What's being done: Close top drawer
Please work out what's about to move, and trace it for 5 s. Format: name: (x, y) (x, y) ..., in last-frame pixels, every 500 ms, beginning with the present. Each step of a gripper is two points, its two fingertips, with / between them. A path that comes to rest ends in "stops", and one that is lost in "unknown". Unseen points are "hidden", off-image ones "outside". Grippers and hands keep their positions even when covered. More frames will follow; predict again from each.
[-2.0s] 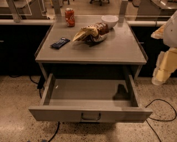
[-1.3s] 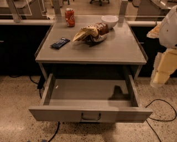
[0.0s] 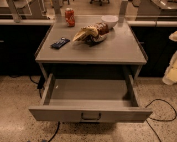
robot gripper with yellow fingers: (169, 37)/(167, 82) (176, 37)/(175, 82) outside outside outside outside (176, 50)/(176, 92) (176, 55)/(176, 97) (174, 57)/(176, 100) (172, 58)/(176, 101) (173, 61)/(176, 103)

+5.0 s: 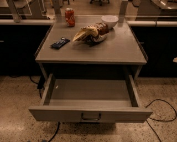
robot gripper with yellow fingers: (173, 61)/(176, 103) (172, 68)/(176, 109) (166, 76)/(175, 113) (165, 79)/(174, 115) (165, 82)/(174, 118) (168, 85)/(176, 121) (170, 85)/(176, 121) (170, 89)/(176, 126) (168, 93)/(173, 133) (163, 97)/(172, 136) (166, 98)/(173, 138)

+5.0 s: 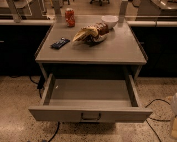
robot gripper with yellow fingers: (166, 98)/(173, 138) (165, 100)/(171, 141) (165, 103)/(170, 141) (164, 109)/(170, 141) (164, 115)/(169, 141) (163, 119)/(169, 141) (164, 120)/(169, 141) (160, 125)/(165, 141) (150, 130)/(158, 141) (141, 134)/(152, 141) (141, 134)/(152, 141)

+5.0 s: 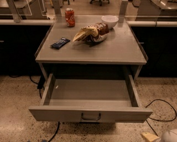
gray drawer with metal handle: (90, 98) (90, 98) (90, 98) (90, 98) (91, 96) (91, 93) (91, 91) (91, 88) (91, 84) (91, 81) (91, 78)
robot gripper with yellow fingers: (141, 134)/(152, 141) (137, 134)/(149, 141) (132, 131)/(147, 141) (134, 126)/(148, 141) (134, 120)/(149, 141) (133, 113)/(148, 141) (132, 106)/(148, 141) (128, 100)/(143, 135) (124, 95)/(138, 128) (119, 90)/(132, 121) (117, 85)/(128, 114)

